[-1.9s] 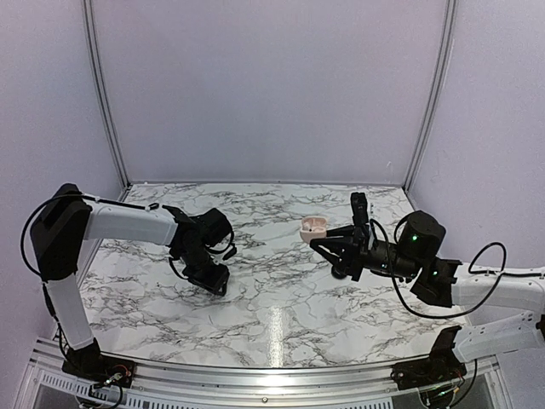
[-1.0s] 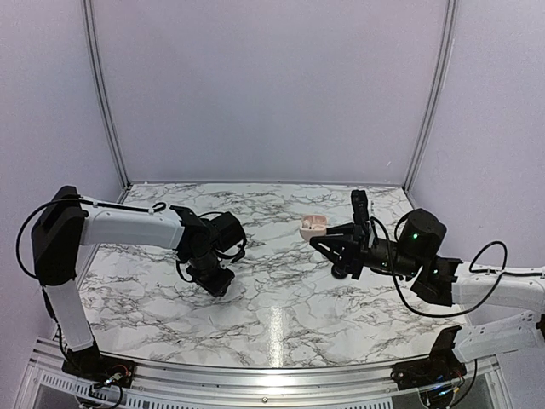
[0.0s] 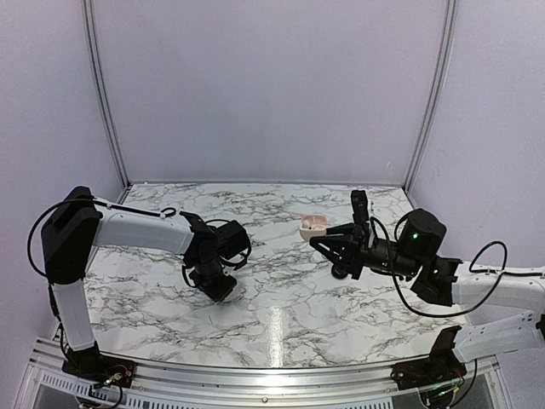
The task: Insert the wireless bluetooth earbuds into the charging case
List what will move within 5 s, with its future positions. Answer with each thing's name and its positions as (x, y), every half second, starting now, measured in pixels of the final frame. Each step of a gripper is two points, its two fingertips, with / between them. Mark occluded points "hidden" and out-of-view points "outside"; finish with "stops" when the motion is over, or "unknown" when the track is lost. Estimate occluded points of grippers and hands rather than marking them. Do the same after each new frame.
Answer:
pink charging case: (313, 228) (313, 228) (313, 224) (297, 223) (294, 205) (287, 194) (285, 191) (285, 191) (286, 191) (283, 195) (283, 194)
first pale earbud: (307, 226) (307, 226) (306, 222) (291, 221) (289, 203) hidden hidden hidden hidden hidden hidden
second pale earbud: hidden hidden hidden (232, 166) (260, 175) (277, 181) (277, 180) (276, 181) (278, 185) (279, 189) (279, 189)
robot's left gripper: (215, 295)/(222, 299) (215, 293)/(220, 297) (219, 239)/(225, 242) (221, 171)/(227, 172) (258, 179)/(265, 181) (275, 186)/(281, 189) (273, 184)/(280, 187) (273, 184)/(281, 188) (275, 188)/(284, 192) (278, 192)/(283, 195) (273, 182)/(278, 184)
robot's right gripper: (312, 241)/(314, 235) (312, 241)/(314, 235) (312, 235)/(314, 229) (293, 238)/(297, 231) (289, 218)/(296, 212) (280, 205)/(287, 200) (275, 206)/(283, 201) stops

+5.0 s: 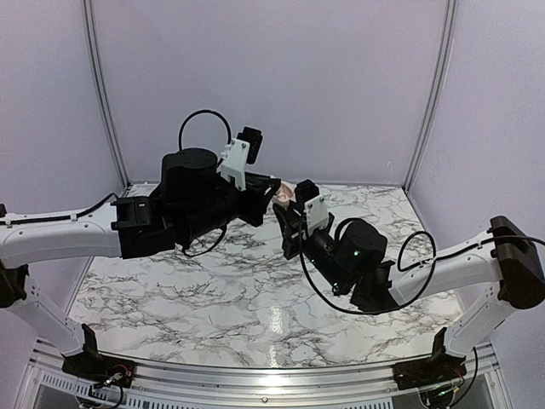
pink charging case: (283, 194) (283, 194) (283, 195) (283, 197) (282, 198) (282, 200) (282, 204) (284, 204) stops
second pale earbud: (279, 189) (280, 193) (280, 196) hidden hidden hidden hidden hidden hidden (284, 207) (284, 210)
robot's left gripper: (273, 182)/(278, 184) (274, 182)/(280, 184) (272, 190)/(277, 192) (273, 191)/(279, 193) (275, 194)/(280, 195) (274, 200)/(279, 201) (273, 202)/(282, 205) (271, 202)/(284, 206) (262, 198)/(289, 206) (249, 190)/(289, 201) (227, 179)/(260, 206)
robot's right gripper: (275, 207)/(283, 203) (276, 205)/(284, 201) (275, 209)/(283, 204) (276, 209)/(284, 204) (276, 210)/(284, 206) (276, 211)/(284, 206) (277, 215)/(285, 210) (277, 216)/(285, 211) (278, 215)/(285, 211) (277, 214)/(285, 210) (284, 215)/(291, 210)

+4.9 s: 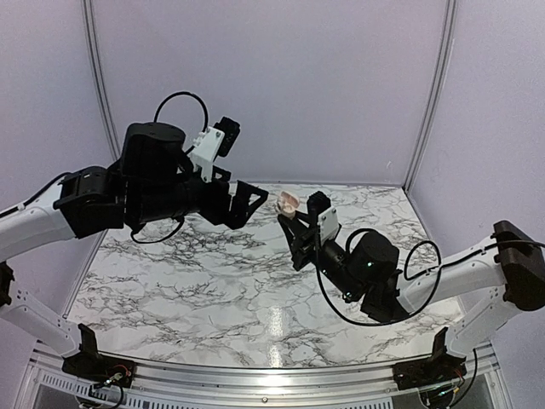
pink charging case: (287, 204) (281, 216) (274, 234) (273, 242) (270, 249) (269, 251) (269, 251) (269, 252) (269, 252) (269, 253) (264, 259)
first pale earbud: (282, 204) (273, 215) (267, 234) hidden hidden hidden hidden hidden hidden hidden hidden
second pale earbud: (285, 208) (277, 219) (275, 239) hidden hidden hidden hidden hidden hidden hidden hidden
robot's left gripper: (230, 177)/(267, 197) (242, 220)/(251, 257) (255, 230)/(259, 256) (265, 237)/(267, 258) (267, 242)/(269, 259) (267, 243)/(269, 259) (267, 250)/(268, 265) (266, 251)/(266, 260) (265, 248)/(266, 261) (265, 244)/(266, 273) (264, 242)/(265, 273)
robot's right gripper: (281, 216)/(288, 212) (278, 230)/(282, 223) (273, 249)/(275, 241) (271, 255)/(273, 247) (268, 262)/(271, 254) (268, 264)/(270, 256) (268, 265)/(270, 257) (268, 266)/(270, 258) (268, 266)/(270, 258) (267, 267)/(269, 259) (264, 276)/(265, 268)

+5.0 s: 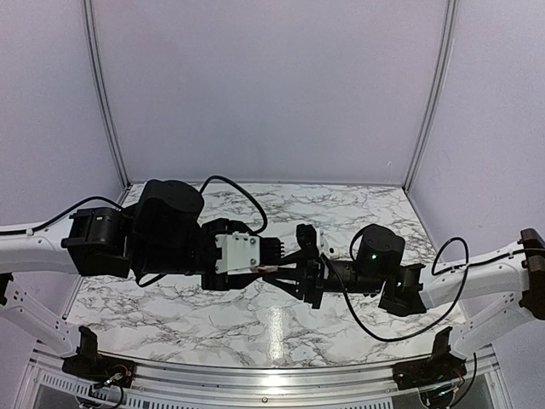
pink charging case: (264, 260) (264, 260) (263, 261) (263, 261) (263, 261) (263, 266) (263, 269) (283, 239) (301, 233) (316, 240) (321, 240)
first pale earbud: hidden hidden (255, 265) (255, 264) hidden hidden hidden (284, 227) (295, 231) (310, 238) (315, 238)
second pale earbud: hidden hidden (264, 266) (265, 265) hidden hidden (289, 315) (284, 348) (282, 359) stops
robot's left gripper: (264, 242)/(265, 273) (264, 243)/(266, 272) (266, 241)/(269, 273) (271, 240)/(275, 272) (275, 235)/(281, 267) (269, 227)/(276, 264) (265, 223)/(274, 262) (231, 215)/(245, 242) (271, 331)/(270, 353) (284, 352)/(281, 369) (288, 353)/(284, 368)
robot's right gripper: (264, 277)/(265, 268) (263, 278)/(264, 270) (263, 279)/(264, 270) (263, 279)/(264, 270) (263, 280)/(264, 271) (263, 281)/(263, 272) (264, 284)/(264, 275) (275, 252)/(278, 246) (314, 246)/(317, 242) (319, 252)/(322, 248) (321, 251)/(324, 247)

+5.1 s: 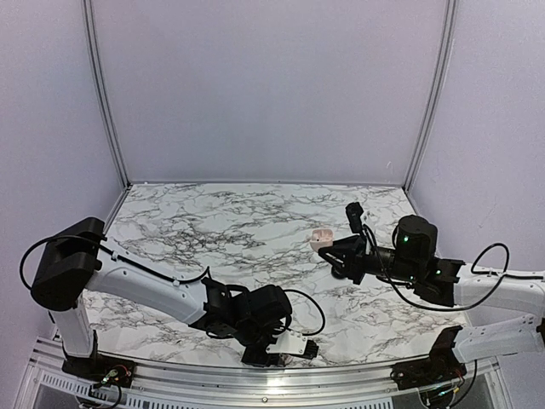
pink charging case: (321, 239) (321, 239) (326, 230) (318, 225) (311, 226) (308, 225) (308, 225) (308, 225) (307, 224) (309, 223) (313, 221)
first pale earbud: (316, 238) (316, 238) (321, 227) (313, 223) (306, 224) (304, 225) (304, 225) (304, 225) (304, 224) (304, 222) (309, 220)
second pale earbud: (282, 359) (282, 359) (281, 308) (292, 264) (299, 228) (303, 223) (304, 226) (303, 225) (303, 227) (303, 228) (309, 227)
robot's left gripper: (286, 354)/(283, 366) (283, 358)/(282, 361) (274, 330)/(274, 332) (288, 262)/(289, 263) (293, 222)/(293, 222) (300, 225)/(301, 225) (299, 227)/(300, 227) (297, 226)/(298, 226) (297, 227)/(297, 227) (297, 232)/(298, 232) (303, 229)/(305, 229)
robot's right gripper: (321, 251)/(324, 247) (321, 251)/(324, 247) (322, 243)/(326, 239) (313, 234)/(318, 228) (306, 241)/(313, 233) (300, 237)/(307, 230) (300, 237)/(307, 230) (301, 237)/(308, 229) (301, 236)/(308, 229) (301, 237)/(308, 229) (306, 233)/(313, 226)

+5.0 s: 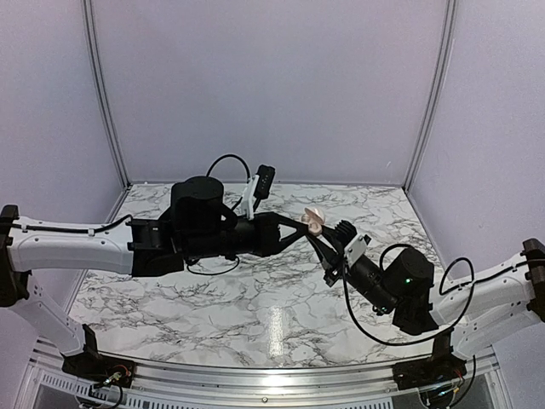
pink charging case: (313, 221) (314, 223) (311, 229) (311, 232) (309, 234) (310, 227) (313, 221) (309, 226) (291, 255) (281, 284) (276, 292)
first pale earbud: (309, 220) (309, 222) (307, 228) (307, 231) (305, 233) hidden hidden (302, 224) (284, 256) (275, 286) (268, 297)
second pale earbud: (310, 227) (312, 228) (311, 233) (311, 236) (310, 239) hidden hidden (311, 230) (295, 259) (286, 288) (279, 298)
robot's left gripper: (304, 229)/(305, 229) (304, 232)/(306, 232) (301, 236)/(303, 237) (301, 238)/(303, 240) (300, 245)/(302, 247) (295, 273)/(296, 275) (277, 271)/(279, 273) (254, 332)/(255, 340) (253, 284)/(257, 332) (254, 250)/(256, 306) (276, 268)/(273, 318)
robot's right gripper: (306, 233)/(313, 226) (307, 237)/(314, 230) (306, 241)/(312, 234) (305, 244)/(312, 237) (304, 248)/(310, 241) (303, 240)/(309, 233) (306, 232)/(312, 226) (307, 236)/(313, 229) (292, 272)/(294, 263) (286, 300)/(285, 290) (281, 308)/(278, 298)

